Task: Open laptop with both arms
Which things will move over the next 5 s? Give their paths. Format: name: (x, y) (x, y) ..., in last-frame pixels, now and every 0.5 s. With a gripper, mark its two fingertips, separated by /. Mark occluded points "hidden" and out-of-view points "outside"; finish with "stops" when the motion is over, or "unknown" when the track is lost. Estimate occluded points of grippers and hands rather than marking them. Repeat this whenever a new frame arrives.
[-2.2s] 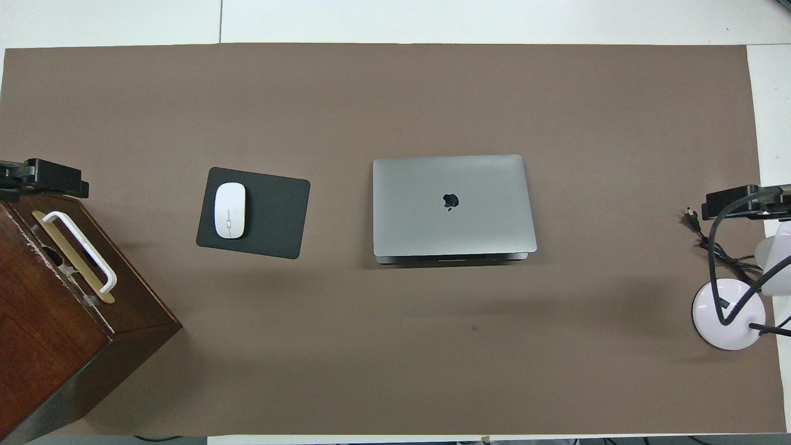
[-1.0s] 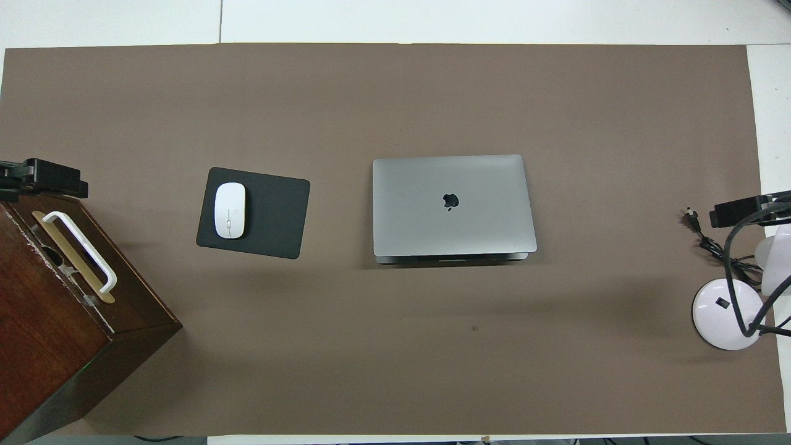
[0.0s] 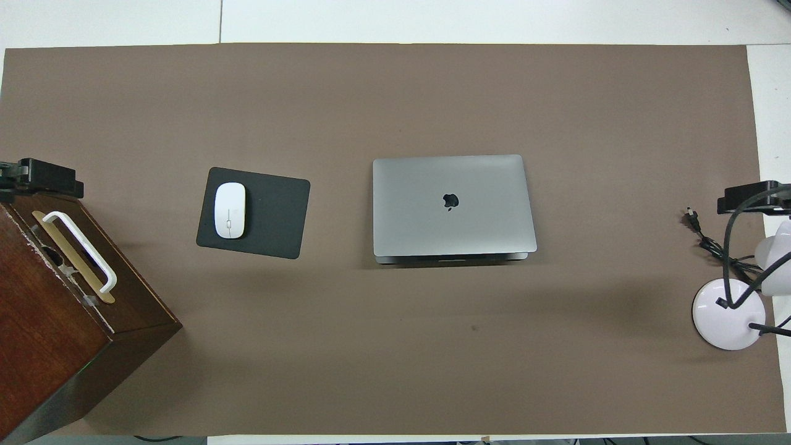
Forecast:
robot's left gripper: (76, 189)/(11, 195) (81, 189)/(17, 195) (82, 192)/(45, 197) (84, 197)/(84, 197) (138, 206)/(137, 206) (183, 210)/(183, 210) (226, 224)/(225, 224) (273, 235)/(273, 235) (314, 241)/(313, 241) (348, 251)/(348, 251) (365, 258)/(365, 258)
robot's right gripper: outside/(724, 206) (737, 229)/(686, 197) (675, 238)/(633, 205) (618, 238)/(583, 209) (587, 249)/(551, 227) (550, 270)/(526, 244) (517, 294)/(511, 255) (494, 306)/(493, 268) (497, 303)/(494, 267) (500, 304)/(494, 269) (494, 300)/(487, 264)

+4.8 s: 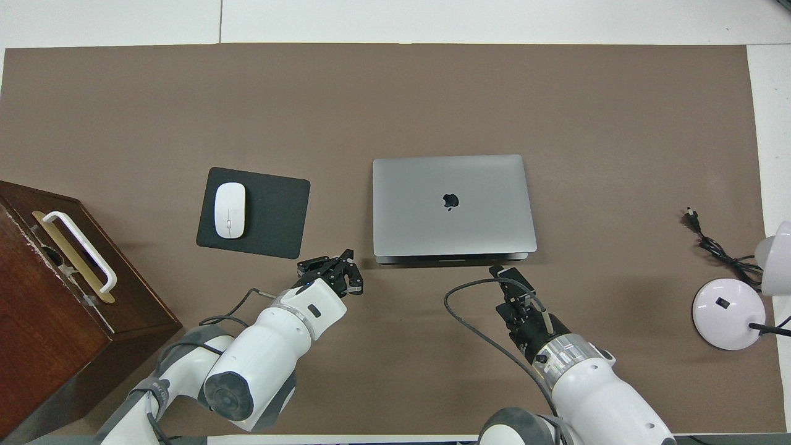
robot's left gripper: (358, 256)/(358, 256) (373, 260)/(372, 260) (384, 255)/(384, 255) (388, 251)/(388, 251) stops
robot's right gripper: (496, 303)/(490, 267) (494, 294)/(486, 258) (493, 281)/(486, 245) (497, 270)/(490, 234) (499, 255)/(493, 218) (503, 245)/(496, 208) (502, 227)/(496, 189) (497, 207)/(493, 168) (496, 191)/(493, 151) (494, 162)/(495, 118) (491, 137)/(495, 91)

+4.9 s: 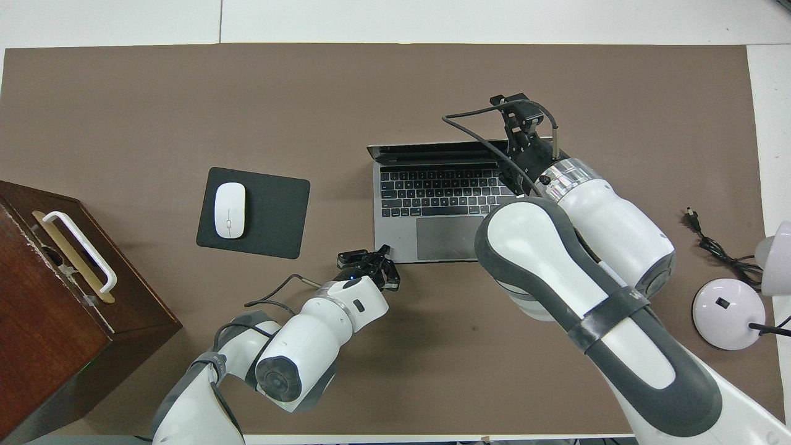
silver laptop: (452, 201) (453, 191) (454, 183) stops
robot's left gripper: (388, 247)/(387, 247) (388, 247)/(387, 247) (388, 247)/(387, 247) (388, 247)/(387, 247) (388, 247)/(387, 247) (387, 246)/(387, 246) (382, 240)/(382, 240) (379, 233)/(379, 233) (377, 231)/(377, 231) (355, 218)/(355, 218) (311, 212)/(311, 212)
robot's right gripper: (491, 141)/(494, 95) (502, 117)/(509, 68) (514, 108)/(522, 59) (514, 99)/(521, 50) (463, 80)/(476, 23) (473, 44)/outside outside outside outside (769, 52)/(708, 86) outside/(731, 170)

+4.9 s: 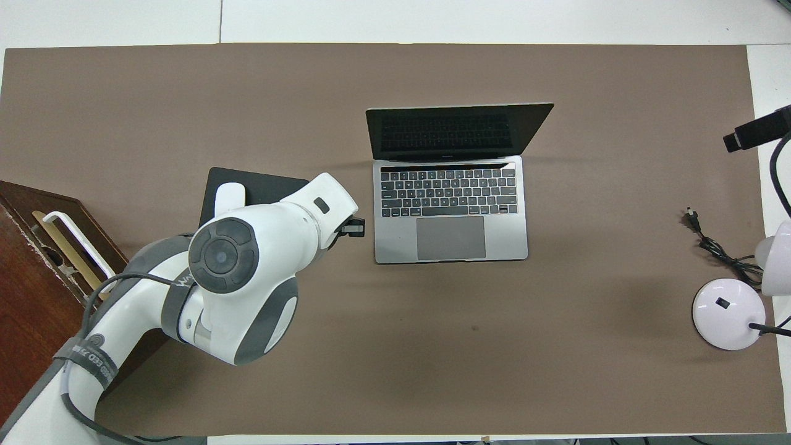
robot's left gripper: (324, 215)/(324, 215) (268, 209)/(245, 209) (199, 210)/(144, 211) (120, 198)/(60, 204) (67, 188)/(4, 198) (74, 186)/(11, 196) (70, 204)/(5, 213) (71, 214)/(5, 223) stops
robot's right gripper: outside/(736, 163) (764, 211)/(696, 190) (741, 222)/(680, 199) (768, 237)/(702, 224) (774, 239)/(706, 227) (773, 239)/(704, 227) (773, 237)/(705, 226) (769, 226)/(701, 216) (754, 214)/(686, 206) (750, 212)/(682, 204) (759, 212)/(694, 203)

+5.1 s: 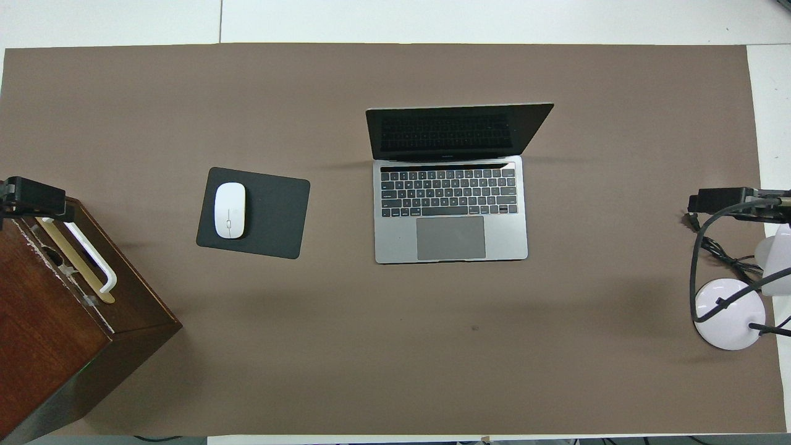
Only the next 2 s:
robot's right gripper: (761, 212)/(696, 203) outside/(730, 204) outside/(731, 189) outside/(734, 180) outside/(740, 172)

